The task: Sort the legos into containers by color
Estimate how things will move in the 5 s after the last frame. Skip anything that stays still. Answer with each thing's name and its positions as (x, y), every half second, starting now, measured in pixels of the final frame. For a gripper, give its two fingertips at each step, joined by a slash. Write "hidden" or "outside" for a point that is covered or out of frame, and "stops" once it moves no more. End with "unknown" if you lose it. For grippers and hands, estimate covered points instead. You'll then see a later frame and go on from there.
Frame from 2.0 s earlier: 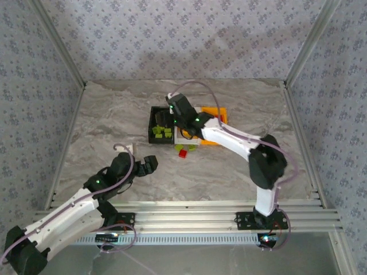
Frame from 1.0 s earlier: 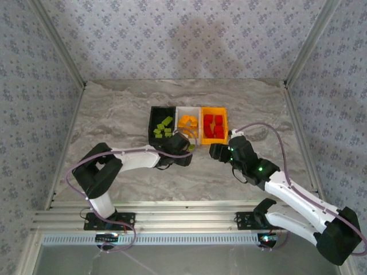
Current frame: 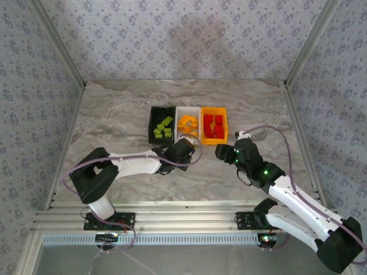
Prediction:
small green lego brick: hidden (192, 147) (192, 147) (192, 147) (192, 147) hidden hidden hidden (170, 141) hidden (159, 119)
robot's left gripper: (181, 156)/(186, 158) (209, 122)/(214, 124) (209, 118)/(222, 122) (185, 130)/(204, 135) (146, 160)/(165, 161) (143, 162)/(162, 161) (141, 162)/(160, 161) (140, 163)/(159, 162) (138, 164)/(157, 162) (135, 163)/(154, 161) (134, 164)/(153, 162)
robot's right gripper: (219, 147)/(232, 149) (224, 150)/(237, 154) (224, 152)/(237, 155) (216, 154)/(229, 156) (195, 155)/(208, 155) (188, 151)/(201, 151) (188, 148)/(199, 147) (192, 151)/(197, 150) (180, 154)/(185, 153) (160, 125)/(166, 125) (158, 119)/(169, 118)

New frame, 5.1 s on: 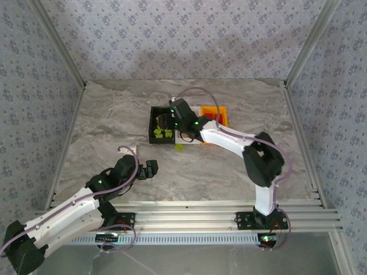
small green lego brick: (179, 147) (179, 147) hidden hidden hidden hidden hidden (163, 127) stops
robot's left gripper: (134, 164)/(154, 162) (160, 156)/(177, 160) (168, 155)/(182, 160) (173, 147)/(184, 151) (177, 148)/(183, 150) (169, 149)/(174, 150) (159, 122)/(166, 122) (149, 113)/(170, 111) (104, 121)/(125, 116) (97, 132)/(117, 128) (103, 136)/(123, 134)
robot's right gripper: (161, 120)/(173, 120) (193, 142)/(205, 143) (206, 143)/(217, 145) (211, 141)/(222, 143) (212, 141)/(224, 143) (214, 142)/(226, 145) (216, 142)/(228, 145) (215, 142)/(231, 146) (223, 140)/(241, 147) (230, 136)/(249, 143) (235, 134)/(255, 140)

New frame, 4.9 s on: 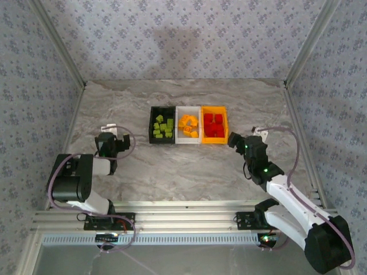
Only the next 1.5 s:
robot's right gripper: (235, 134)/(254, 141) (250, 129)/(271, 134) (246, 134)/(266, 136) (247, 132)/(267, 134)

